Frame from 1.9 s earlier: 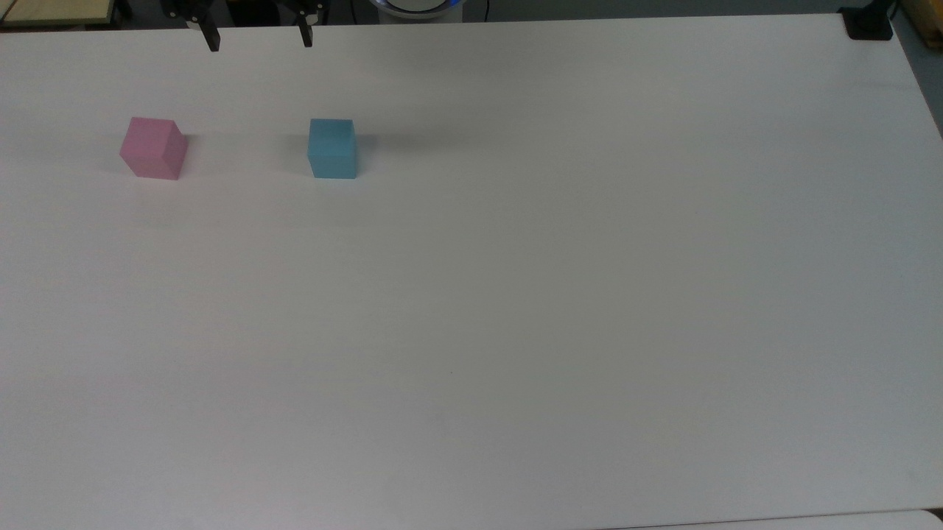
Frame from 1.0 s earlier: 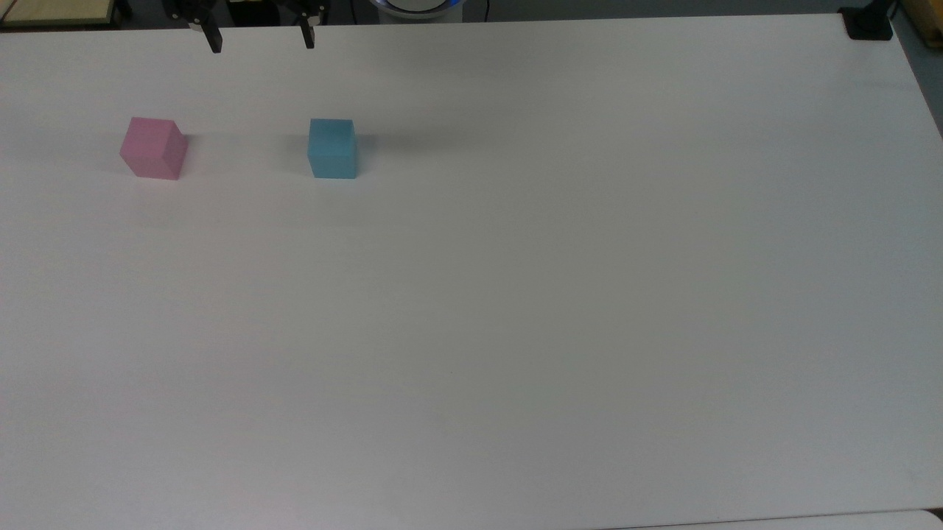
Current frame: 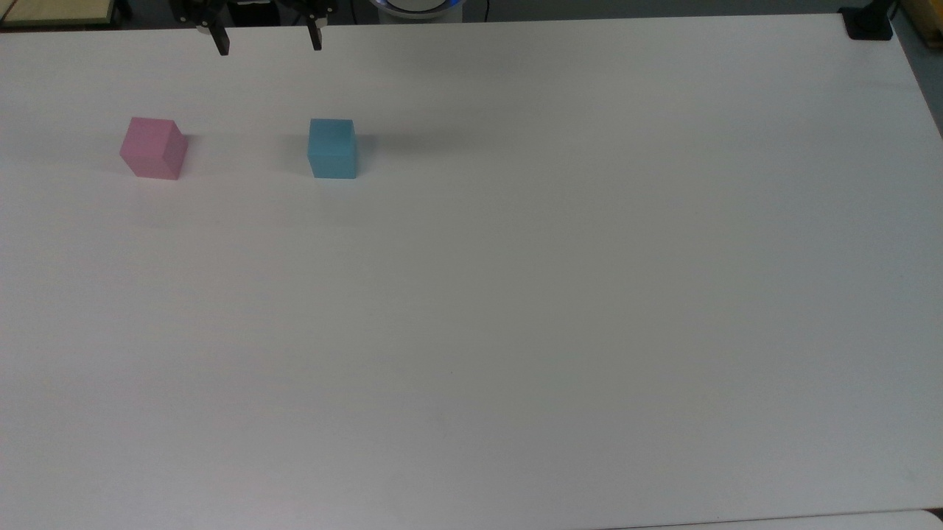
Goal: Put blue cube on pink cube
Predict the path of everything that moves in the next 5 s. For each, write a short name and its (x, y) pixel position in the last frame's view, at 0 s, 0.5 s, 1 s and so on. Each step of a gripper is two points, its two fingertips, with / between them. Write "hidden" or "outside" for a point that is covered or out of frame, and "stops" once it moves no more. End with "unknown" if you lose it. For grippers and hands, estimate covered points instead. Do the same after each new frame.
black robot gripper: (224, 53)/(317, 49) (224, 50)/(317, 46) (220, 37)/(314, 32) (225, 37)/(320, 32) (239, 28)/(332, 23) outside outside (295, 66)/(365, 71) (283, 88)/(352, 94) (284, 127)/(350, 132) (290, 130)/(356, 134)

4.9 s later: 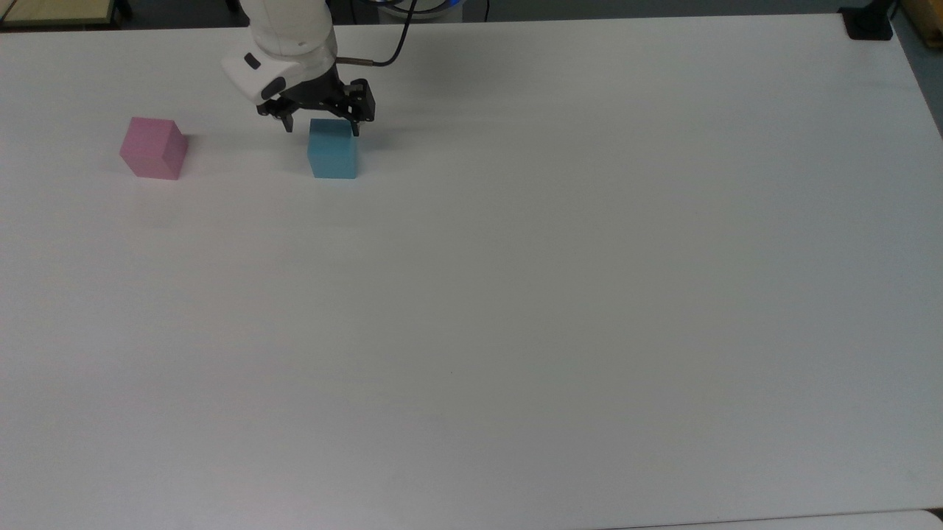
blue cube: (333, 149) (330, 147) (321, 141) (262, 115) (193, 87) (152, 87) (124, 97) (125, 106) (126, 115) (137, 124) (140, 125)
black robot gripper: (289, 130)/(357, 134) (298, 130)/(352, 136) (298, 126)/(343, 134) (238, 95)/(286, 108) (168, 63)/(220, 79) (126, 64)/(179, 79) (97, 77)/(149, 90) (98, 86)/(148, 98) (100, 95)/(148, 107) (112, 103)/(159, 115) (94, 87)/(157, 96)

